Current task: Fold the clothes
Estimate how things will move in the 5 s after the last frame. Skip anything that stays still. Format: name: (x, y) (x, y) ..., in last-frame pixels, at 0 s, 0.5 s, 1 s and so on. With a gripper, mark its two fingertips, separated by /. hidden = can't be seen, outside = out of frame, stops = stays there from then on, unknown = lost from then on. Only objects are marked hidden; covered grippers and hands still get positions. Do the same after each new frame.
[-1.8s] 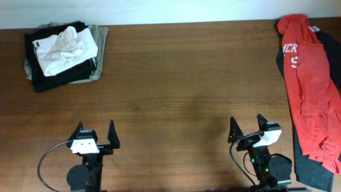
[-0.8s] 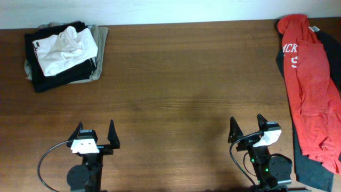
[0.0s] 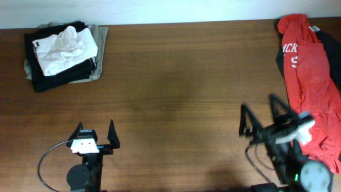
red T-shirt: (313, 94) (313, 94) (313, 94) (313, 94) (313, 94) (263, 96) (181, 100) (177, 101) stops
robot's left gripper: (82, 123)/(111, 121) (82, 123)/(111, 121) (82, 123)/(111, 121) (82, 123)/(111, 121) (82, 123)/(111, 121) (82, 123)/(111, 121) (82, 123)/(111, 121) (82, 123)/(111, 121) (86, 116)/(116, 119) (105, 107)/(128, 105) (113, 121)/(137, 118)
robot's right gripper: (244, 103)/(270, 94) (299, 47)/(334, 55) (299, 89)/(320, 97) (303, 94)/(319, 100) (306, 97)/(306, 97) (250, 46)/(250, 46) (118, 81)/(134, 72) (174, 72)/(199, 70) (193, 84)/(216, 89) (182, 84)/(211, 86) (178, 93)/(207, 94)

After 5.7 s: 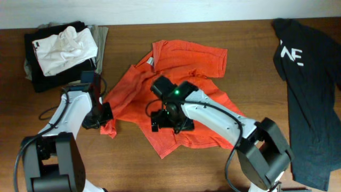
red T-shirt: (178, 100) (178, 100) (175, 97) (164, 88) (174, 73) (200, 31) (190, 74) (194, 95) (195, 96) (196, 97) (194, 105)
robot's left gripper: (103, 124)/(103, 124) (102, 122)/(102, 122) (101, 123)/(101, 123) (42, 87)/(42, 87) (55, 18)/(55, 18) (57, 11)/(57, 11) (110, 65)/(110, 65) (116, 142)/(116, 142) (120, 116)/(120, 116) (117, 117)/(117, 117) (110, 153)/(110, 153)
robot's right gripper: (155, 130)/(180, 129) (151, 153)/(171, 154) (178, 147)/(179, 147) (268, 76)/(269, 76) (266, 13)/(266, 13) (316, 34)/(316, 35) (304, 88)/(305, 88) (301, 144)/(301, 144) (298, 133)/(298, 134) (290, 133)/(290, 133) (296, 148)/(296, 148)

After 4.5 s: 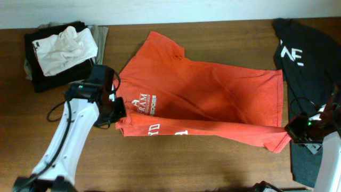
red T-shirt: (196, 97) (194, 105) (194, 103) (195, 100) stops
robot's left gripper: (117, 117)/(117, 117) (110, 153)/(110, 153) (111, 161)/(111, 161) (114, 138)/(114, 138) (118, 123)/(118, 123) (111, 115)/(130, 108) (122, 115)/(135, 111) (120, 113)/(127, 112) (129, 96)/(129, 96) (119, 91)/(141, 84) (141, 110)/(142, 110)
robot's right gripper: (290, 133)/(290, 133) (296, 148)/(296, 148) (304, 149)/(304, 149) (293, 147)/(293, 147) (295, 135)/(295, 135) (280, 102)/(296, 123) (269, 108)/(287, 125) (268, 109)/(287, 126) (267, 111)/(285, 129) (265, 115)/(283, 132) (257, 132)/(261, 135)

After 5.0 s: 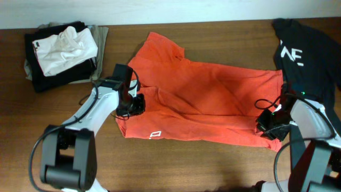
red T-shirt: (194, 99) (185, 101) (177, 105) (177, 105) (178, 104) (179, 104) (180, 104) (180, 103) (175, 103) (160, 108) (165, 109)
robot's left gripper: (141, 110)/(142, 110) (120, 119)/(120, 119) (96, 123)/(109, 113) (95, 122)/(109, 112) (95, 122)/(109, 112) (112, 114)/(122, 109) (143, 128)/(143, 128) (138, 127)/(138, 127) (112, 128)/(112, 128) (96, 135)/(114, 126) (97, 126)/(117, 117)
robot's right gripper: (257, 132)/(261, 135) (253, 133)/(259, 138) (254, 118)/(268, 127) (239, 122)/(252, 129) (243, 119)/(246, 121) (243, 94)/(252, 99) (186, 129)/(188, 129) (190, 127)/(194, 128) (216, 116)/(224, 117) (225, 137)/(225, 137) (234, 144)/(234, 144)

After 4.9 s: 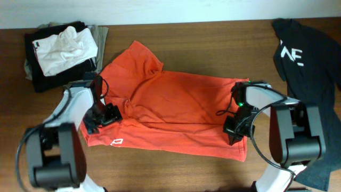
red T-shirt: (163, 108) (173, 110) (175, 110) (175, 110) (175, 110) (175, 110) (175, 110) (178, 113) (178, 119) (176, 126) (176, 129)
robot's left gripper: (100, 132)/(119, 123) (97, 93)/(121, 83) (114, 34)/(135, 34) (125, 48)/(140, 49) (132, 48)/(132, 48) (132, 48)/(132, 48) (132, 49)/(132, 49) (115, 53)/(115, 53) (108, 80)/(108, 80) (98, 109)/(98, 109) (94, 128)/(102, 126)
robot's right gripper: (231, 144)/(231, 144) (257, 127)/(271, 135) (244, 116)/(270, 126) (237, 98)/(260, 110) (245, 65)/(269, 69) (251, 77)/(272, 82) (260, 78)/(260, 78) (267, 78)/(267, 78) (274, 88)/(274, 88) (283, 105)/(283, 105) (273, 122)/(279, 126)

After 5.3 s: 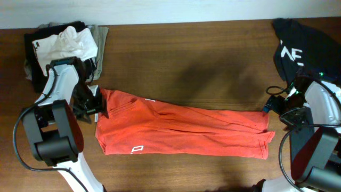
red T-shirt: (175, 129) (175, 129) (161, 128) (143, 127) (139, 126) (154, 124) (162, 122) (155, 122) (148, 122) stops
robot's left gripper: (93, 123)/(108, 118) (152, 106)/(152, 106) (136, 126)/(137, 126) (107, 121)/(107, 120) (99, 118)/(117, 105) stops
robot's right gripper: (263, 116)/(283, 129) (220, 117)/(220, 117) (231, 127)/(231, 127) (243, 112)/(243, 112) (215, 125)/(235, 133) (218, 131)/(219, 131) (223, 106)/(224, 106) (180, 114)/(180, 114) (170, 115)/(170, 115) (153, 118)/(174, 115) (165, 104)/(168, 104)

